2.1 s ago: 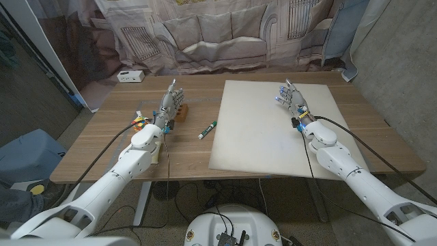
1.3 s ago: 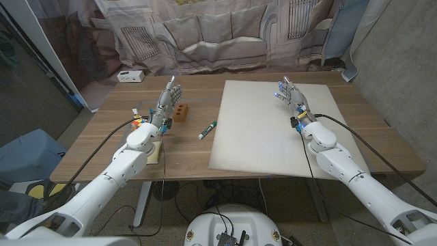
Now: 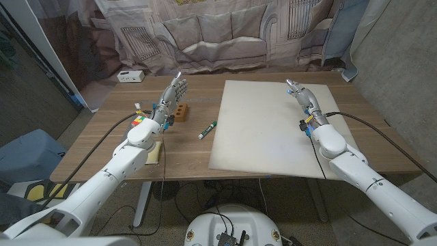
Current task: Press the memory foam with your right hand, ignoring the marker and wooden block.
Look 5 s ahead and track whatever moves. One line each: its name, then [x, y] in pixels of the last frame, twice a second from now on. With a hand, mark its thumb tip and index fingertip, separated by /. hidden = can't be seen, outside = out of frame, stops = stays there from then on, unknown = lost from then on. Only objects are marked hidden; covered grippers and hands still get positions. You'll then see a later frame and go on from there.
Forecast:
right robot hand: [287, 80]/[289, 81] [287, 85]/[292, 83] [286, 90]/[296, 85] [286, 92]/[297, 85] [283, 96]/[295, 87] [280, 100]/[293, 90] [281, 105]/[293, 92] [281, 108]/[293, 94] [280, 111]/[293, 97] [280, 114]/[293, 100] [281, 116]/[294, 104]

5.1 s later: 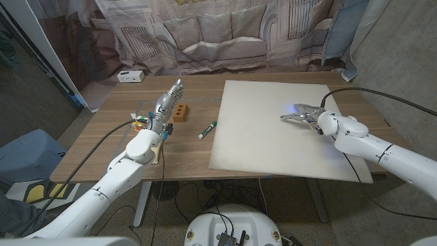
robot's right hand: [286, 109] [288, 112] [288, 114] [288, 118] [288, 122] [288, 124] [289, 125] [289, 123] [289, 119] [288, 113] [286, 108]

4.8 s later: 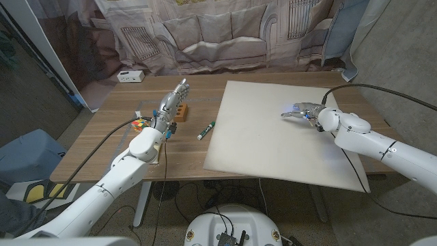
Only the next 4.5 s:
right robot hand: [281, 115]/[294, 105] [279, 111]/[292, 100] [278, 106]/[291, 96] [276, 98]/[290, 89] [278, 91]/[290, 84] [279, 87]/[289, 82] [281, 82]/[288, 80] [284, 79]/[287, 81] [289, 77]/[287, 81] [294, 77]/[287, 82]

